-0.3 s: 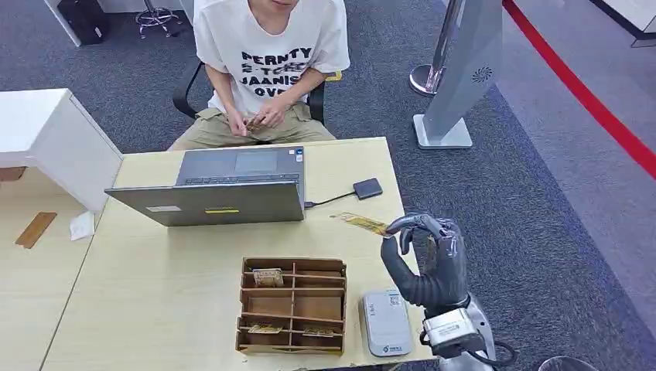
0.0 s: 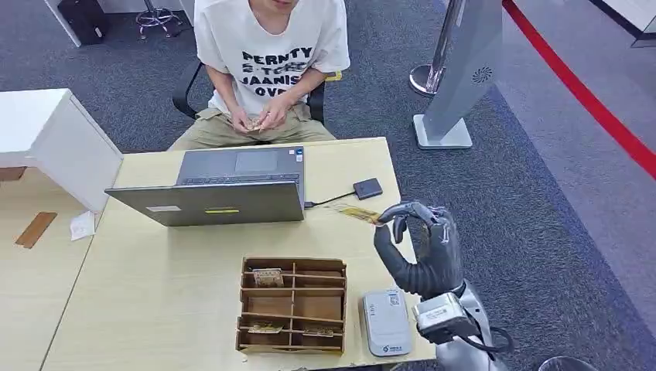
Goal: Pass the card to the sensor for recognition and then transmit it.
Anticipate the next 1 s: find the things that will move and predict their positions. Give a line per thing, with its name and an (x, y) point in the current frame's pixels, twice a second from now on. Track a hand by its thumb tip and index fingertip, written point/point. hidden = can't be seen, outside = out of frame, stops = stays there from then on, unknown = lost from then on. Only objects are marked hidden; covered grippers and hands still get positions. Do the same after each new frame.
thin golden card: (356, 213) (327, 160) (293, 125)
robot hand: (381, 226)/(379, 219) (351, 168)/(348, 162) (311, 129)/(311, 123)
human hand on the left: (249, 124)/(246, 132) (233, 117)/(230, 126) (290, 106)/(294, 124)
human hand on the right: (256, 120)/(255, 127) (263, 114)/(265, 121) (271, 107)/(274, 114)

